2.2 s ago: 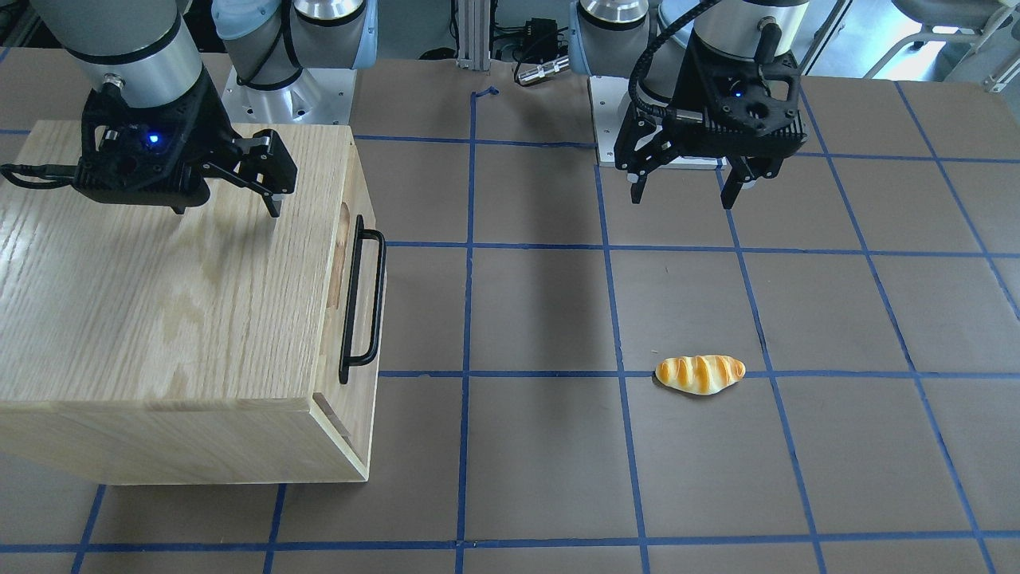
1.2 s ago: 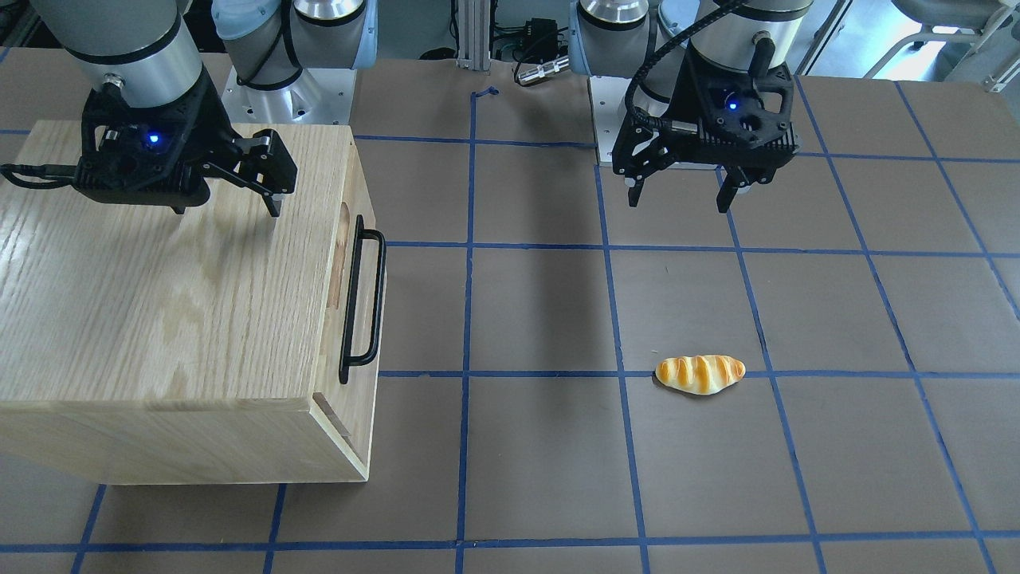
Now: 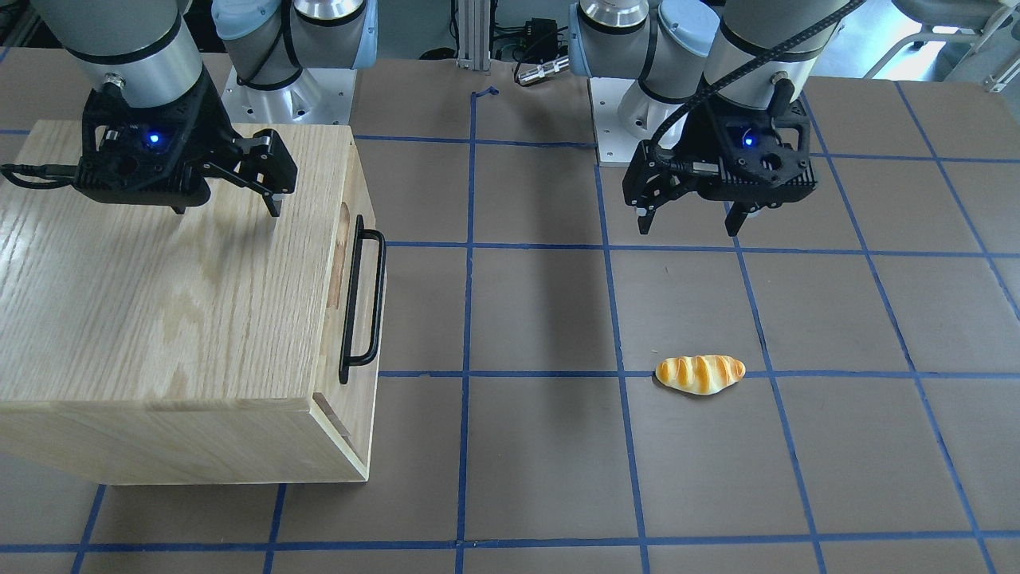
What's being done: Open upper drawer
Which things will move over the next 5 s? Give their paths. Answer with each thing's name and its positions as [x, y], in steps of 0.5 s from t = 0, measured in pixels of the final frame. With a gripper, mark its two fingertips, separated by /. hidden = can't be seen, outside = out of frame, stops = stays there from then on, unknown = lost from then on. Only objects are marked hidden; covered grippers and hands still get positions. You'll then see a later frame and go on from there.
robot's left gripper: [728, 225]/[646, 225] [720, 235]/[640, 237] [715, 245]/[633, 247] [714, 243]/[632, 244] [656, 272]/[579, 274] [525, 305]/[451, 301] [466, 305]/[393, 296] [451, 298]/[380, 289] [451, 294]/[380, 284] [441, 290]/[371, 279] [437, 290]/[368, 279]

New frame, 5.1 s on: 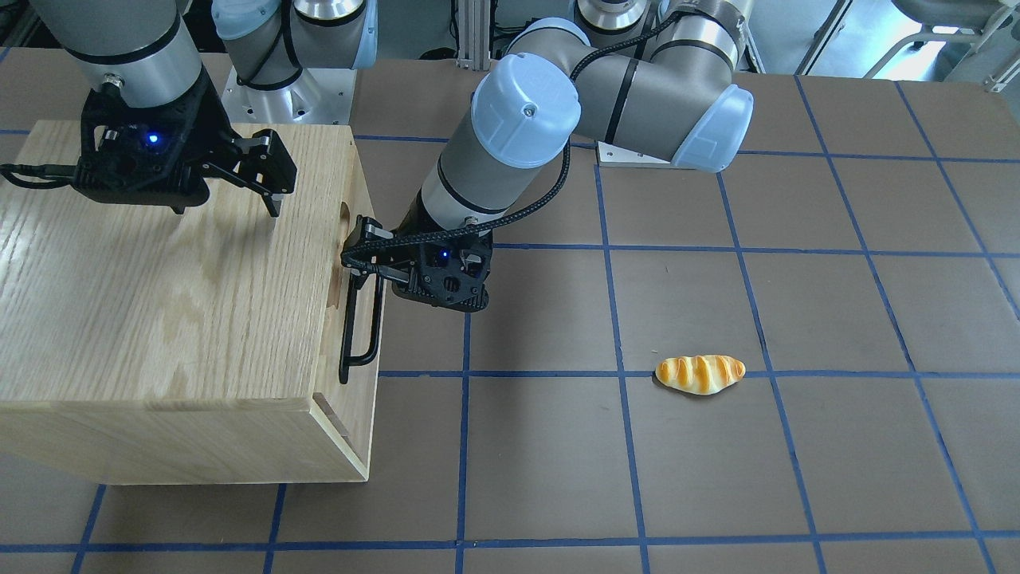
wooden upper drawer with black handle: [274, 293] [274, 293] [289, 293] [306, 293] [325, 293] [354, 293] [375, 293] [393, 293] [400, 293] stops
robot's left gripper: [437, 291]/[368, 279] [441, 293]/[372, 282] [450, 295]/[381, 285] [470, 303]/[401, 294] [503, 316]/[434, 310] [526, 319]/[459, 316] [554, 312]/[488, 311] [571, 305]/[505, 305] [579, 304]/[513, 305] [585, 302]/[519, 303] [632, 288]/[565, 289]

